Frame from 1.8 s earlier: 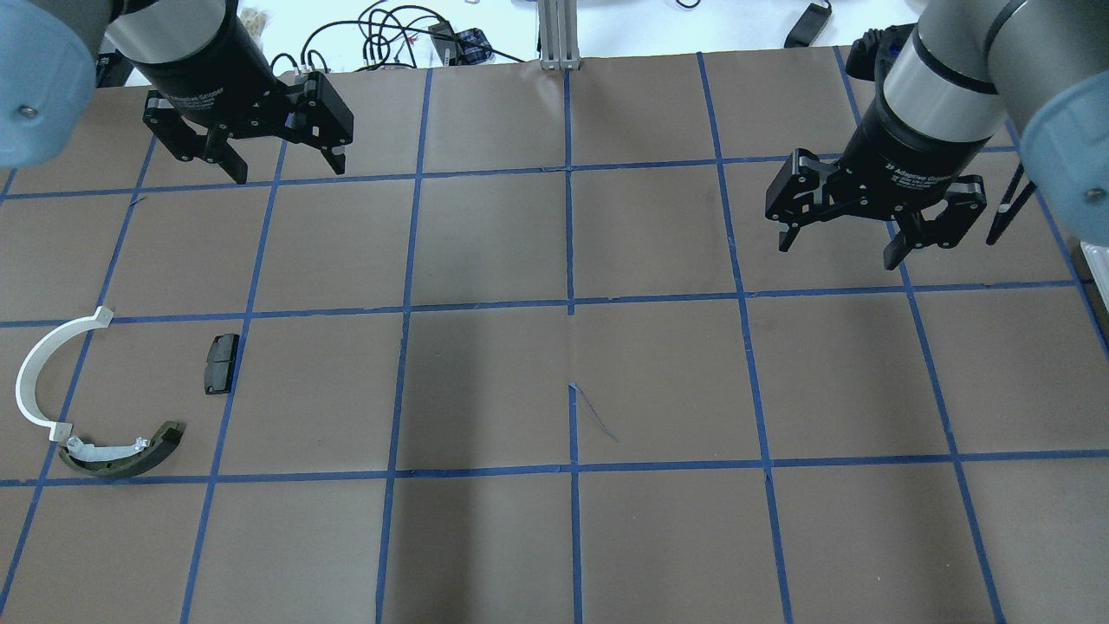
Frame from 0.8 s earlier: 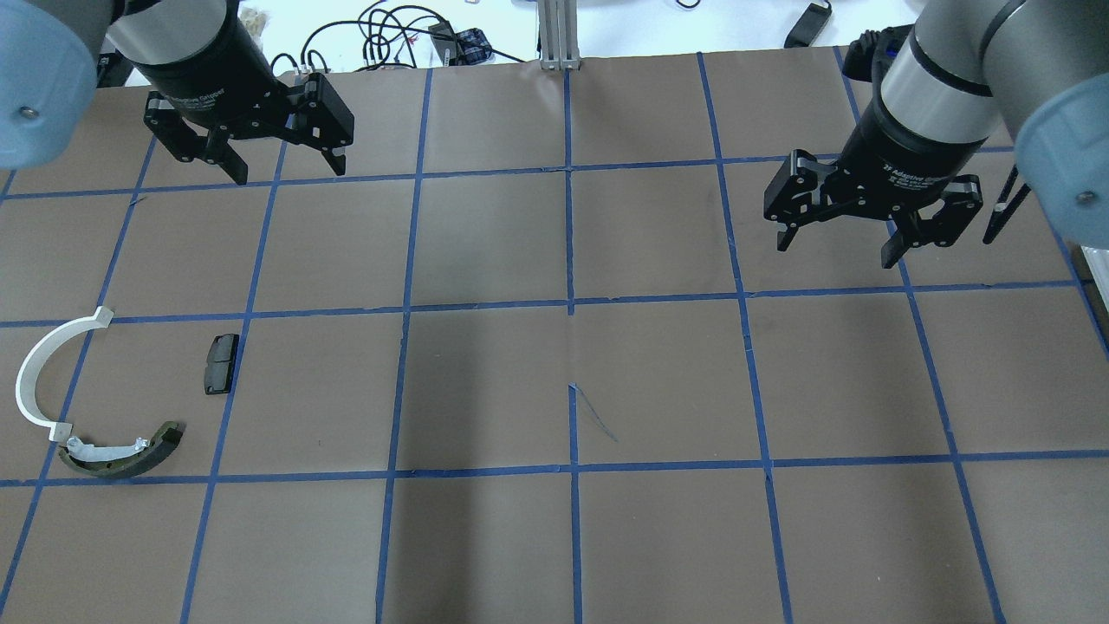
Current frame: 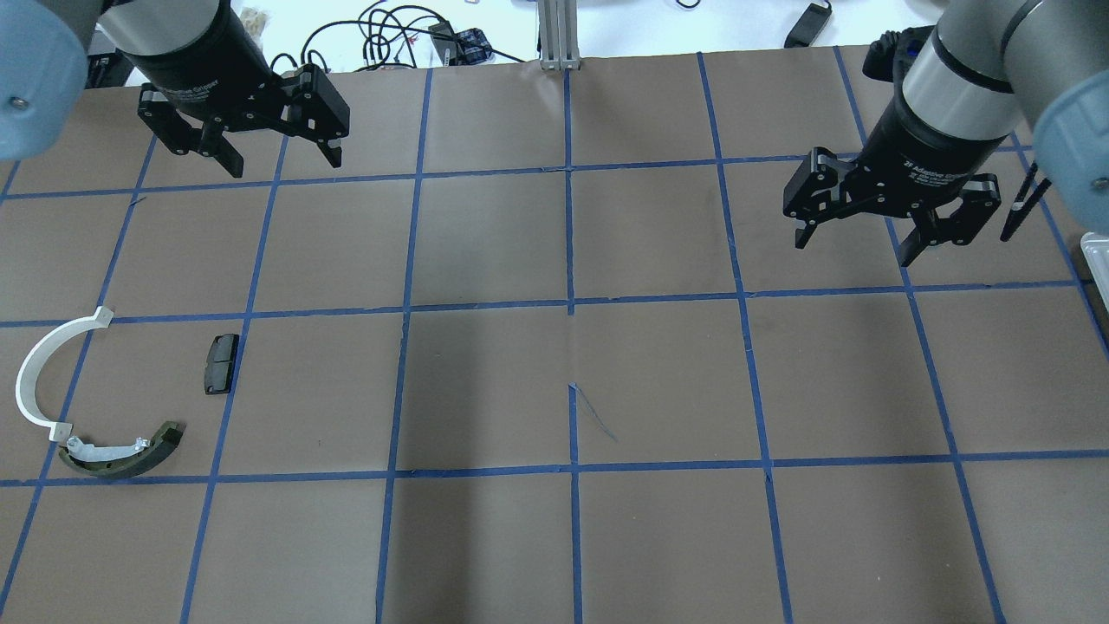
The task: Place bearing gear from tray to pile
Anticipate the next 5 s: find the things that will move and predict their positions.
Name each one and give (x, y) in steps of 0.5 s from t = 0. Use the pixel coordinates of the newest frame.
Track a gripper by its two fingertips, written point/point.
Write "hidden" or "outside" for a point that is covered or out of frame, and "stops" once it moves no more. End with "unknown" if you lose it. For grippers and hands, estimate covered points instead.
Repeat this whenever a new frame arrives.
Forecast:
robot's right gripper: (801, 242)/(896, 259) (859, 240)/(950, 247) (984, 236)/(1061, 224) outside outside outside outside outside outside outside outside

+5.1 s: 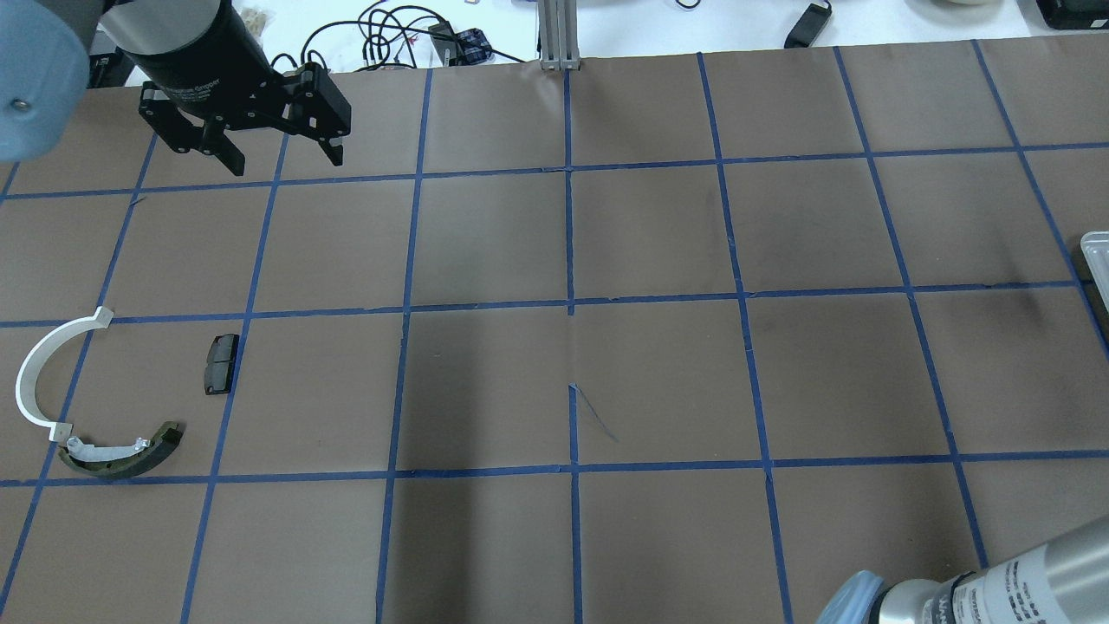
small black bearing gear: hidden (985, 266) (802, 263) (639, 311) (537, 349) (523, 355) stops
robot's left gripper: (246, 167)/(336, 157) (243, 160)/(333, 150) (224, 154)/(315, 142) (231, 173)/(320, 159) (248, 195)/(337, 182) (255, 179)/(343, 170) (257, 177)/(345, 169) (337, 251)/(418, 240) (445, 325)/(515, 317) (481, 361)/(543, 353) (488, 360)/(548, 351)
robot's right gripper: outside (993, 263)/(999, 259) (800, 262)/(808, 260) (625, 305)/(634, 306) (527, 350)/(536, 351) (510, 354)/(541, 357) (583, 281)/(648, 289) (798, 253)/(866, 248) (993, 270)/(1063, 260) outside outside

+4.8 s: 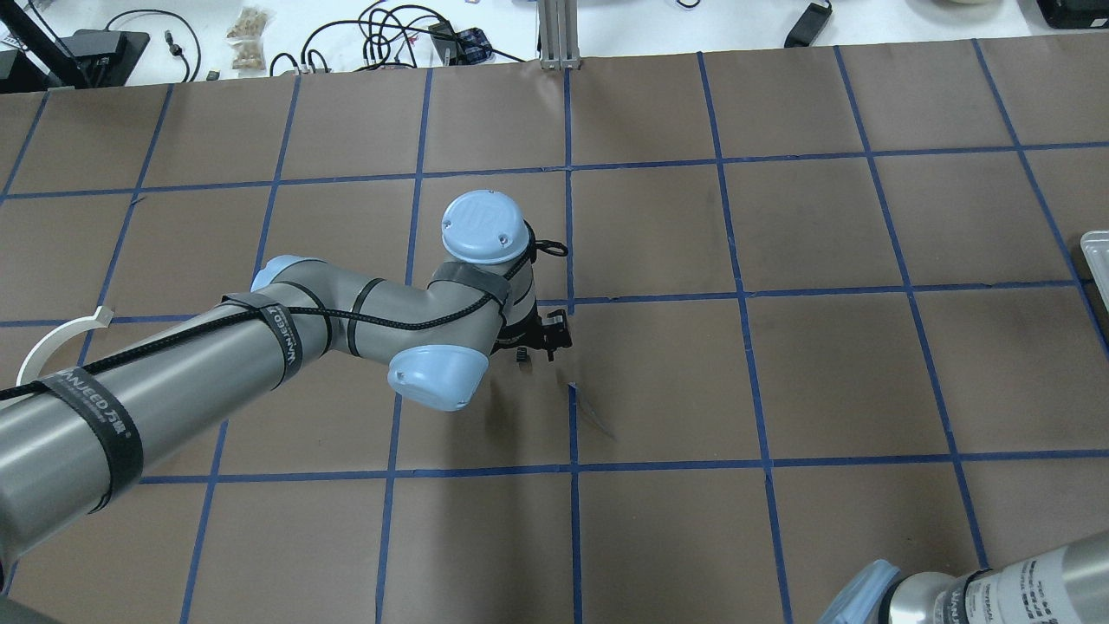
small black bearing gear: (522, 355) (522, 355) (490, 342) (454, 326) (374, 310) (245, 304) (181, 321) (163, 338) (166, 348) stops
small black bearing gear: hidden hidden hidden hidden hidden hidden hidden hidden hidden (869, 272) (679, 298)
robot's left gripper: (486, 362)/(547, 354) (497, 358)/(543, 351) (514, 353)/(525, 351) (497, 331)/(506, 329) (369, 295)/(379, 294) (232, 300)/(242, 299) (166, 317)/(176, 317) (150, 329)/(160, 329) (128, 323)/(174, 322) (160, 273)/(230, 272) (252, 208)/(330, 204)
robot's right gripper: outside outside outside outside outside outside outside outside (1055, 264)/(1073, 265) (858, 263)/(875, 268) (664, 291)/(680, 297)

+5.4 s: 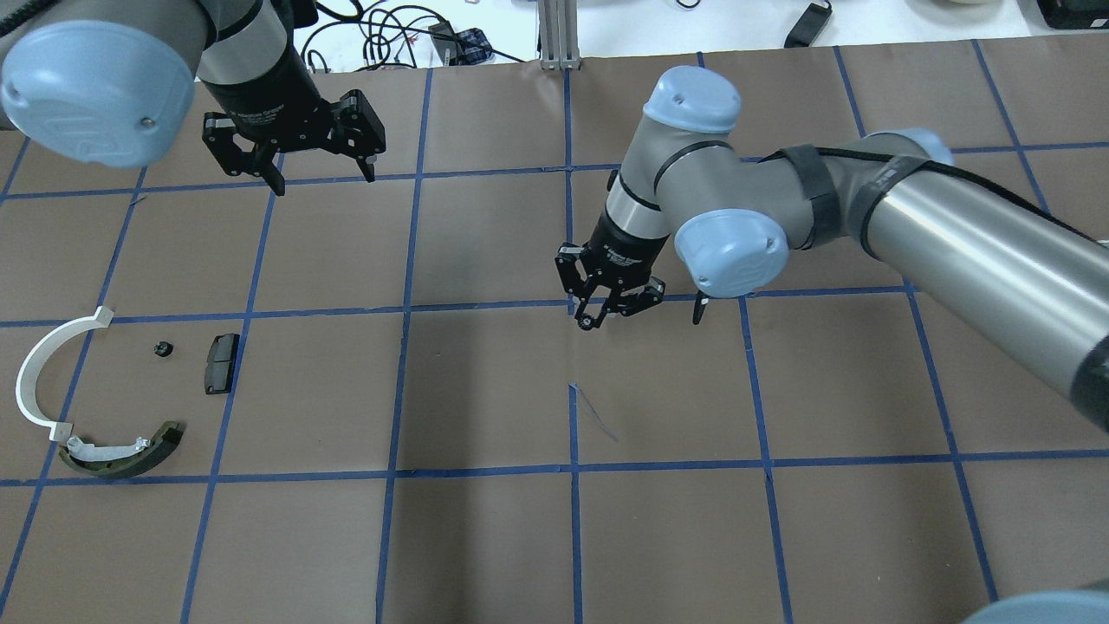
small black bearing gear: (586, 322) (539, 360) (523, 374) (523, 374) (523, 374) (523, 374) (523, 374) (521, 374) (505, 355) (364, 306) (236, 298)
robot's left gripper: (285, 189)/(367, 176) (287, 198)/(370, 185) (290, 206)/(372, 193) (331, 221)/(410, 208) (470, 299)/(536, 286) (502, 355)/(563, 345) (490, 376)/(551, 367) (501, 373)/(537, 367) (506, 357)/(521, 355) (376, 291)/(392, 289) (195, 300)/(211, 299)
robot's right gripper: (579, 317)/(594, 324) (531, 354)/(546, 360) (518, 345)/(544, 356) (574, 263)/(636, 291) (696, 240)/(771, 260) (786, 250)/(878, 262) (802, 261)/(900, 271) (798, 259)/(895, 270) (794, 257)/(890, 268) stops

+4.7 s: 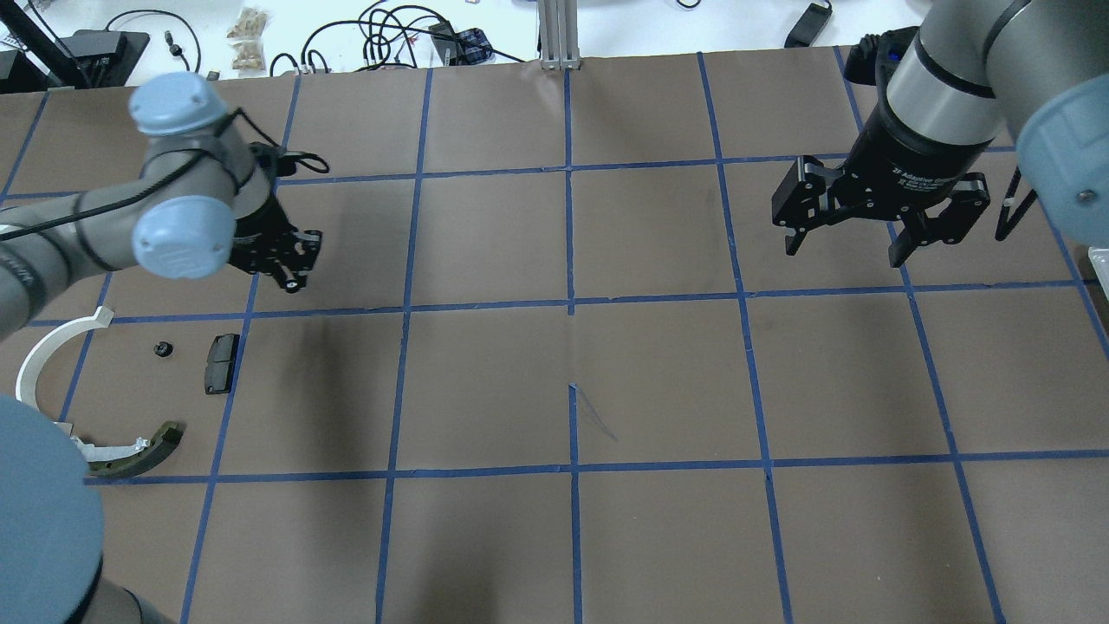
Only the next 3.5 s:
small black bearing gear: (291, 284) (200, 306) (141, 327) (144, 340) stops
robot's left gripper: (291, 284)/(306, 283) (162, 307)/(178, 307) (131, 321)/(146, 321) (110, 318)/(152, 318) (116, 259)/(180, 255) (203, 185)/(284, 167) (275, 199)/(363, 184) (290, 213)/(376, 200)

